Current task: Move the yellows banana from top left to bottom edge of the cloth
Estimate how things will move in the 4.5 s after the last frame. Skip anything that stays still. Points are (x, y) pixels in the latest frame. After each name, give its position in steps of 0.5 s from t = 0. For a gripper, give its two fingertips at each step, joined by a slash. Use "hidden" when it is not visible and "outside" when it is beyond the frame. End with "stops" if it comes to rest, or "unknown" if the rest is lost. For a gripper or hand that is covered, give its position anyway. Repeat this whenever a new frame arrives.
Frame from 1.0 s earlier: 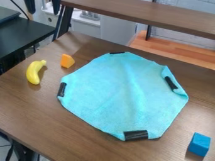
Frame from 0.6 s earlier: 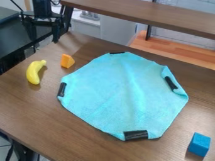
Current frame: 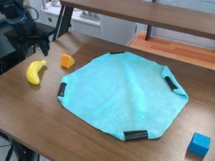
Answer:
yellow banana: (34, 71) (34, 71) (34, 71) (35, 71) (38, 60) (70, 62) (95, 76) (120, 93) (127, 102) (126, 109)
black robot gripper: (23, 57)/(46, 56) (18, 66)/(40, 66) (20, 72)/(42, 70) (26, 76)/(42, 74) (29, 67)/(44, 64) (59, 68)/(74, 69) (84, 79)/(97, 84) (109, 94)/(119, 101) (118, 101)/(126, 110) (119, 106)/(126, 116)

